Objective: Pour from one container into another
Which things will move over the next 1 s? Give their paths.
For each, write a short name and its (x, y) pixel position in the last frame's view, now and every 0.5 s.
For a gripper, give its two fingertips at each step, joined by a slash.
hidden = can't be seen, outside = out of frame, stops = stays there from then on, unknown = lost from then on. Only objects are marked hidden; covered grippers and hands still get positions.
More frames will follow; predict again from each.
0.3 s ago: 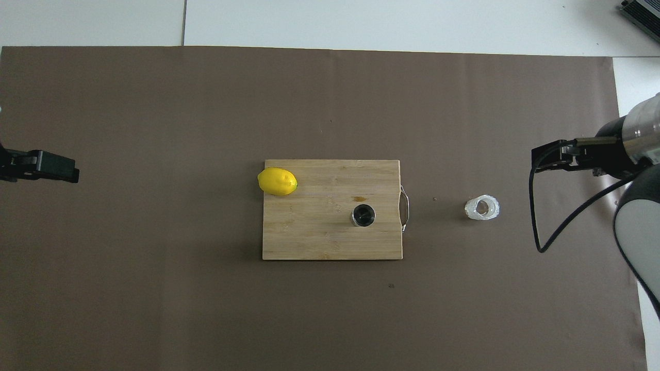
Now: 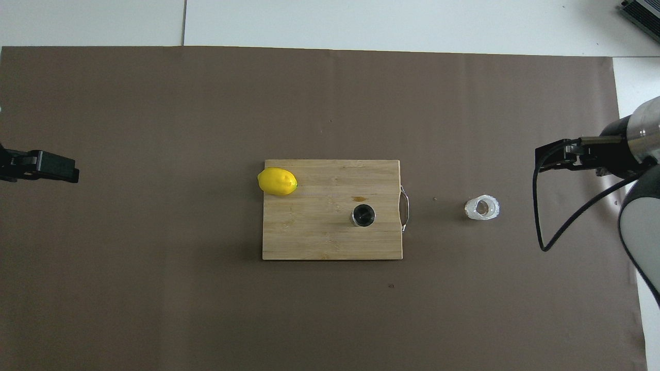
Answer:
robot's right gripper: (599, 168)/(542, 165) (624, 180)/(566, 173) (626, 183)/(567, 177)

